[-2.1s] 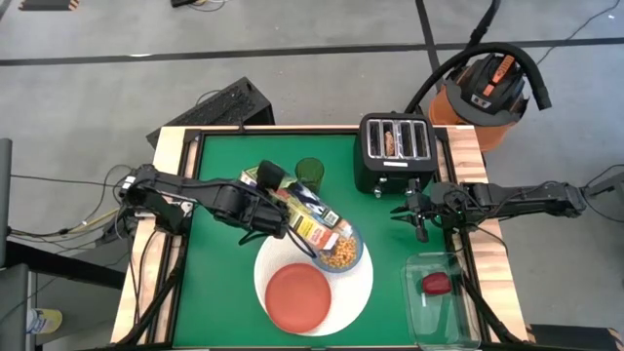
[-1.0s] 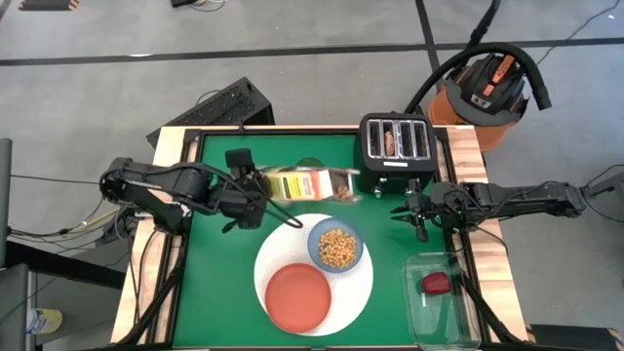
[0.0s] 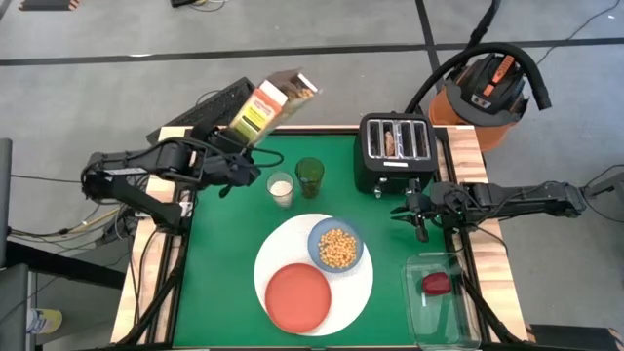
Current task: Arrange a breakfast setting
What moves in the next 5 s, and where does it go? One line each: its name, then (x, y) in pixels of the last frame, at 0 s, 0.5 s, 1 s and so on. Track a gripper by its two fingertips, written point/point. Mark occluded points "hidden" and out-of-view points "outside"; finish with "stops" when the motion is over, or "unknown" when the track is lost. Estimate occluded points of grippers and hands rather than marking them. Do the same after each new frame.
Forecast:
open yellow cereal box: (265, 112) (246, 122) (226, 131) (210, 140) (212, 147) (217, 151) (217, 150) (215, 149) (216, 149) (220, 148) (222, 147)
robot's left gripper: (235, 131)/(249, 145) (229, 134)/(245, 142) (216, 145)/(232, 147) (212, 156)/(227, 156) (212, 162)/(227, 163) (217, 167)/(231, 167) (216, 166)/(230, 165) (215, 166)/(229, 165) (215, 167)/(230, 166) (219, 172)/(239, 172) (222, 175)/(243, 177)

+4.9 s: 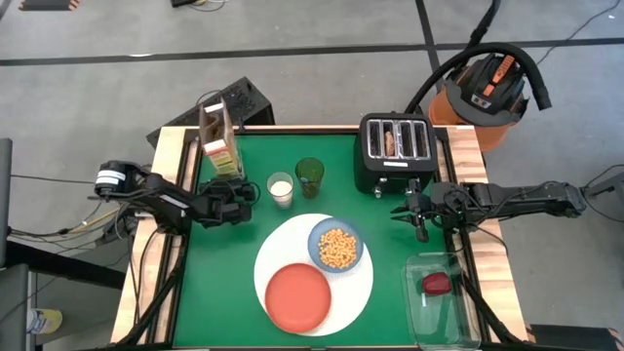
robot's left gripper: (223, 175)/(244, 176) (223, 179)/(244, 182) (224, 188)/(244, 192) (235, 201)/(252, 207) (255, 213)/(266, 223) (263, 207)/(269, 221) (269, 211)/(269, 233) (268, 205)/(265, 236) (269, 193)/(271, 223) (265, 174)/(273, 199) (264, 172)/(273, 196)

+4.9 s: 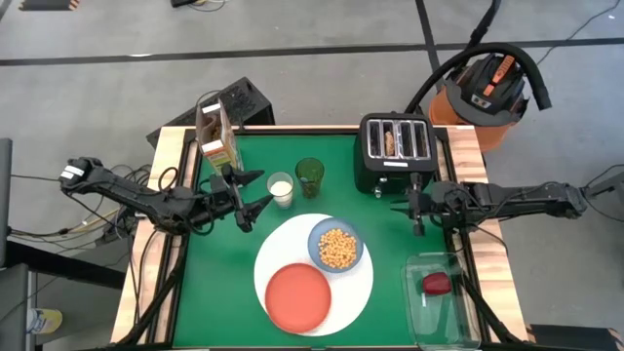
robot's right gripper: (390, 208)/(390, 202) (390, 207)/(390, 201) (390, 206)/(390, 201) (382, 193)/(382, 188) (384, 190)/(384, 185) (387, 183)/(386, 179) (395, 176)/(394, 171) (394, 172)/(394, 160) (390, 125)/(398, 114) (377, 122)/(385, 116) (381, 133)/(391, 130)

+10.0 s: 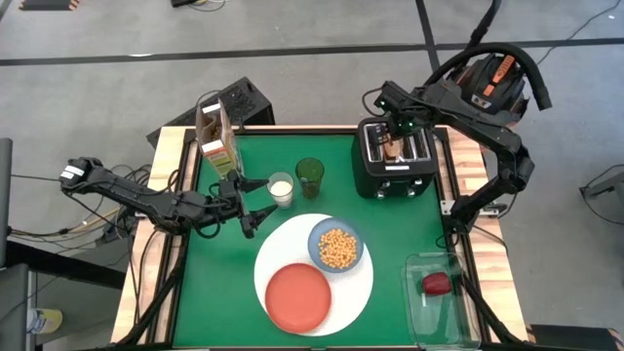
bagel slice: (393, 146) (395, 144) (400, 142) (383, 155) (366, 167) (333, 208) (305, 262) (304, 278) (303, 294) (299, 292) (293, 302)
robot's left gripper: (269, 182)/(277, 206) (269, 182)/(277, 206) (269, 182)/(277, 206) (269, 182)/(277, 206) (268, 181)/(277, 205) (268, 182)/(277, 206) (269, 183)/(278, 207) (269, 181)/(278, 206) (263, 175)/(272, 201) (266, 187)/(271, 214) (269, 196)/(270, 224)
robot's right gripper: (394, 133)/(399, 131) (396, 133)/(401, 131) (402, 130)/(406, 129) (391, 135)/(395, 134) (370, 158)/(374, 157) (340, 199)/(344, 197) (313, 252)/(316, 250) (306, 282)/(308, 279) (303, 282)/(305, 278) (300, 273)/(303, 270) (298, 294)/(302, 291)

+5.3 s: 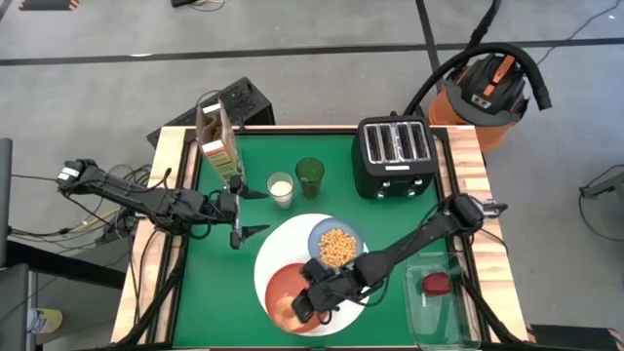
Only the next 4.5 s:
robot's left gripper: (269, 197)/(270, 225) (269, 198)/(270, 226) (269, 198)/(270, 226) (269, 198)/(270, 226) (269, 198)/(270, 226) (268, 199)/(270, 227) (264, 203)/(267, 228) (265, 202)/(268, 227) (265, 201)/(268, 227) (263, 209)/(264, 234)
robot's right gripper: (295, 302)/(298, 299) (299, 304)/(302, 301) (300, 303)/(303, 301) (299, 304)/(303, 300) (296, 310)/(305, 301) (300, 316)/(310, 308) (305, 325)/(315, 316) (305, 326)/(314, 317) (309, 323)/(317, 312) (308, 322)/(317, 313)

